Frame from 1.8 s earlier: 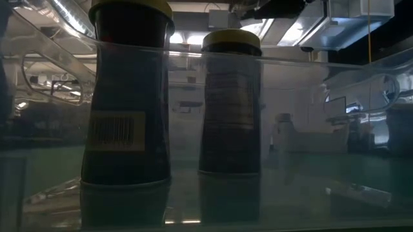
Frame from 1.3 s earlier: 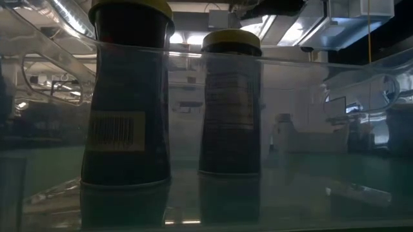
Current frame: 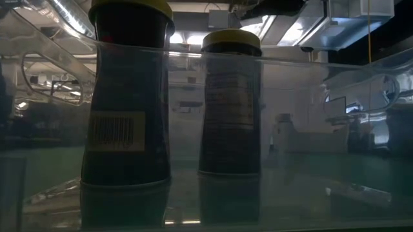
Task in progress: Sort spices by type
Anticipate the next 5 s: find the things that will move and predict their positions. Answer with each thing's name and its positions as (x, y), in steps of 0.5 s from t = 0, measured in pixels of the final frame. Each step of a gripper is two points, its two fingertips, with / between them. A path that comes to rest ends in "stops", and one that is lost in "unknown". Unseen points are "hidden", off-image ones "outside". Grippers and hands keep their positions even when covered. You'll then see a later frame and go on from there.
robot's left gripper: outside outside outside outside outside (13, 65)/outside (166, 62)/(164, 58) (206, 70)/(207, 66) (198, 118)/(199, 119) (203, 135)/(202, 138) (212, 118)/(213, 120)
robot's right gripper: outside/(252, 9) outside/(252, 9) outside/(252, 9) outside/(252, 9) outside/(252, 9) outside/(252, 10) (256, 6)/(255, 16) (262, 25)/(263, 27) (268, 11)/(273, 16) (266, 15)/(271, 18) (266, 15)/(271, 18)

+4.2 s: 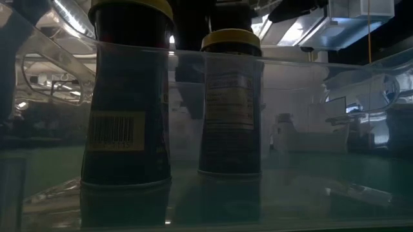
robot's left gripper: (200, 125)/(199, 128) (204, 133)/(204, 137) (201, 106)/(202, 106) (151, 43)/(139, 29) outside outside outside outside outside stops
robot's right gripper: (268, 15)/(273, 18) (266, 15)/(271, 18) (266, 15)/(271, 18) (265, 13)/(269, 17) (263, 6)/(265, 14) (262, 5)/(265, 13) (262, 9)/(264, 15) (261, 8)/(264, 14) (258, 2)/(261, 9) stops

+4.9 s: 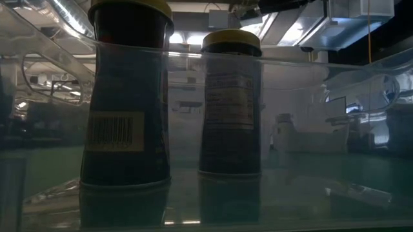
robot's left gripper: outside outside outside outside outside (40, 49)/(9, 45) (125, 73)/(115, 77) (144, 113)/(137, 116) (152, 111)/(144, 115) (136, 98)/(131, 100) (129, 106)/(129, 108)
robot's right gripper: (258, 1)/(261, 8) (258, 1)/(261, 8) (258, 1)/(261, 8) (258, 2)/(261, 8) outside/(260, 5) (257, 3)/(253, 12) (249, 51)/(253, 43) (237, 86)/(240, 83) (222, 91)/(227, 87) (203, 73)/(211, 76) (164, 72)/(177, 77)

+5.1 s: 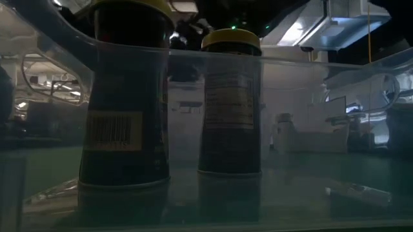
small spice bottle: hidden hidden hidden hidden hidden hidden (296, 98) (303, 111) (305, 124) (306, 128) (307, 130)
robot's left gripper: (132, 109)/(133, 111) (137, 109)/(140, 110) (141, 104)/(144, 105) stops
robot's right gripper: (156, 74)/(170, 80) (141, 94)/(158, 100) (141, 107)/(157, 111) (142, 103)/(154, 105) (166, 60)/(178, 62) (238, 56)/(250, 50) (281, 87)/(295, 81) (292, 98)/(307, 92) (295, 112)/(310, 108) (297, 121)/(313, 117) (296, 119)/(317, 114)

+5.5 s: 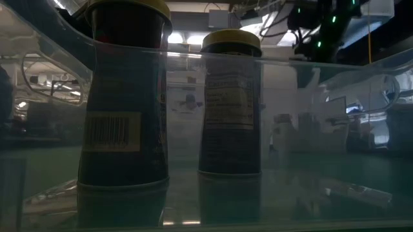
yellow-lidded green spice jar: (400, 129) (400, 129) (400, 129) (400, 129) (388, 128) (369, 126) (363, 123) (352, 120) (343, 84) (334, 48) (316, 17)
robot's left gripper: (141, 105)/(142, 107) (145, 100)/(147, 101) (152, 94)/(150, 92) stops
robot's right gripper: (299, 91)/(317, 88) (337, 83)/(360, 81) (371, 96)/(402, 88) (385, 117)/outside (388, 123)/outside (359, 126)/(385, 120) (356, 125)/(374, 122) (332, 109)/(346, 108) (306, 80)/(319, 86) (290, 11)/(297, 37) outside/(299, 21)

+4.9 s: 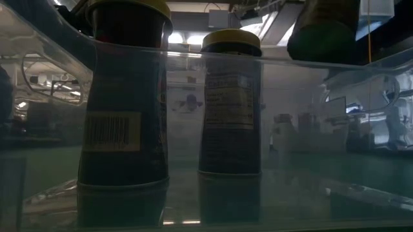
clear plastic bin: (216, 132) (220, 133) (226, 133) (232, 134) stops
yellow-lidded spice jar with barcode: (127, 93) (135, 93) (146, 94) (157, 95) stops
yellow-lidded green spice jar: (327, 19) (303, 40) (294, 76) (284, 112) stops
robot's left gripper: (152, 94)/(151, 91) (152, 94)/(150, 91) (152, 95)/(151, 91) (152, 95)/(151, 91) (151, 95)/(151, 90) (153, 93)/(152, 88) (164, 67)/(165, 62) (161, 75)/(160, 72) (164, 60)/(165, 57) stops
robot's right gripper: outside/(306, 23) (289, 2)/(283, 42) (269, 72)/(265, 91) (268, 77)/(263, 97) (293, 29)/(287, 52) (354, 65)/(355, 70) (379, 60)/(390, 62) outside outside outside outside

